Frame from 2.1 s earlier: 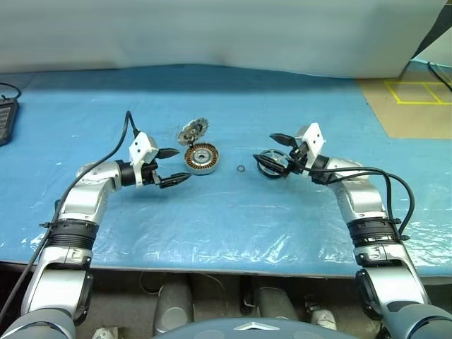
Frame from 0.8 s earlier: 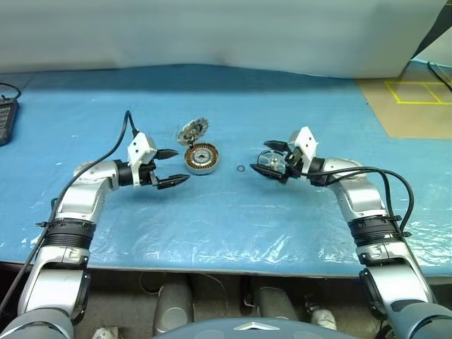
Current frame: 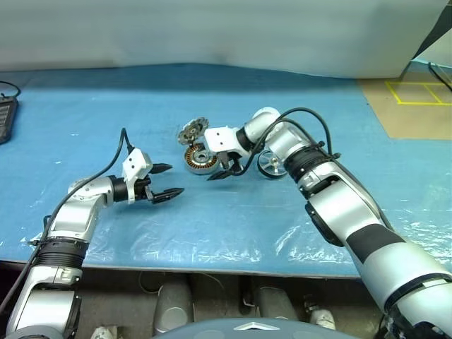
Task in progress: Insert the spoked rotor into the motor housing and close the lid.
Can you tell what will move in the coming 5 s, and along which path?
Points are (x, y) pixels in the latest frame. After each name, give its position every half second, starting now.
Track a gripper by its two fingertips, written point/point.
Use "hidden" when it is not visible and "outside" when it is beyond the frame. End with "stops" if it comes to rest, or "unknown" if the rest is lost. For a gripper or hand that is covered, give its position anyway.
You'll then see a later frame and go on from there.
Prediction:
motor housing with copper coils: (201, 158) (198, 158) (195, 158) (197, 159) (198, 163) (209, 177) (208, 188) (194, 196) (194, 198) (200, 196) (196, 200)
round metal motor lid: (193, 131) (191, 131) (186, 132) (189, 132) (194, 137) (208, 148) (213, 158) (200, 165) (195, 167) (206, 164) (198, 171)
left gripper: (173, 167)/(185, 189) (175, 165)/(187, 188) (171, 169)/(184, 191) (169, 168)/(182, 191) (168, 167)/(181, 190) (166, 169)/(179, 191) (161, 175)/(175, 196) (158, 176)/(171, 198) (158, 173)/(171, 196) (163, 166)/(176, 188) (169, 164)/(181, 188)
right gripper: (209, 155)/(207, 179) (208, 157)/(205, 183) (201, 160)/(200, 186) (200, 161)/(201, 175) (204, 166)/(206, 179) (214, 177)/(216, 192) (206, 188)/(203, 202) (192, 195)/(186, 212) (197, 192)/(187, 214) (232, 167)/(219, 183) (241, 156)/(225, 169)

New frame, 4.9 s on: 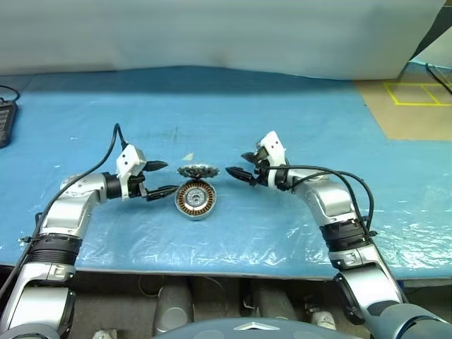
small dark ring washer: (239, 170) (239, 170) (239, 170) (238, 170) (239, 175) (234, 187) (207, 184) (195, 187) (192, 193) (191, 197) (195, 195)
spoked rotor: hidden (273, 165) (282, 165) (280, 165) (283, 167) (288, 176) stops
left gripper: (169, 164)/(181, 187) (169, 167)/(181, 189) (171, 167)/(182, 189) (171, 168)/(181, 190) (171, 170)/(181, 193) (173, 174)/(182, 198) (175, 181)/(183, 208) (175, 184)/(182, 213) (174, 182)/(182, 211) (172, 183)/(180, 211) (169, 183)/(177, 211)
right gripper: (241, 155)/(225, 168) (242, 160)/(226, 174) (245, 168)/(235, 177) (242, 167)/(233, 174) (240, 172)/(236, 177) (234, 183)/(231, 191) (206, 180)/(204, 187) (194, 183)/(192, 190) (190, 190)/(188, 196) (188, 192)/(185, 200) (191, 185)/(184, 205)

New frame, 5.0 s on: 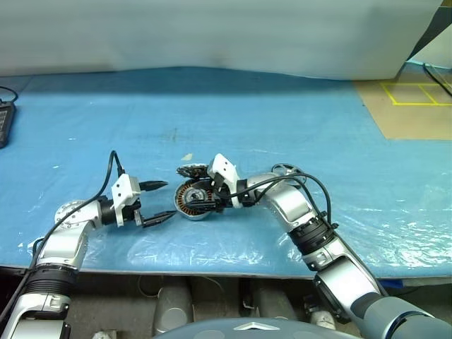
right gripper: (191, 185)/(184, 205) (191, 190)/(188, 198) (192, 191)/(190, 196) (194, 189)/(192, 194) (193, 187)/(191, 192) (189, 193)/(187, 198) (190, 191)/(189, 196) (192, 191)/(191, 196) (196, 191)/(194, 196) (200, 189)/(198, 193) (195, 189)/(193, 194)

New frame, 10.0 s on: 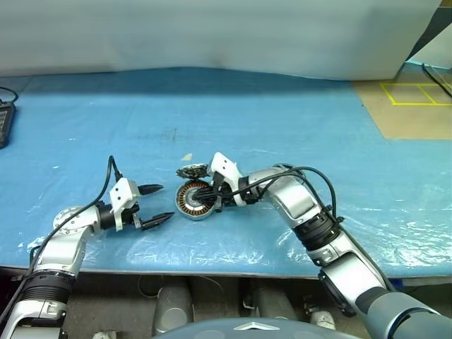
right gripper: (194, 193)/(191, 198) (194, 193)/(192, 198) (195, 193)/(193, 198) (205, 188)/(203, 192) (201, 190)/(198, 195) (198, 192)/(196, 197) (196, 193)/(194, 198) (194, 193)/(192, 198) (194, 191)/(192, 197) (195, 188)/(192, 197) (195, 191)/(194, 201)

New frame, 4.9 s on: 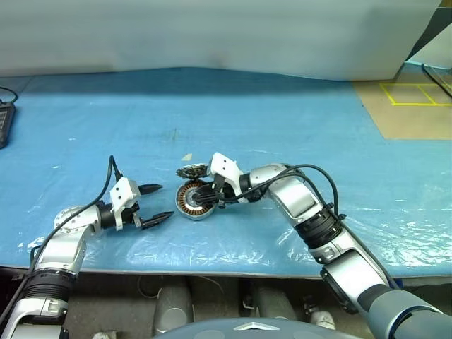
right gripper: (195, 190)/(194, 200) (193, 196)/(194, 206) (193, 196)/(193, 204) (195, 195)/(194, 201) (195, 194)/(194, 199) (194, 191)/(192, 196) (211, 184)/(208, 190) (270, 168)/(263, 179) (295, 160)/(282, 176) (302, 163)/(288, 180) (299, 171)/(287, 186)

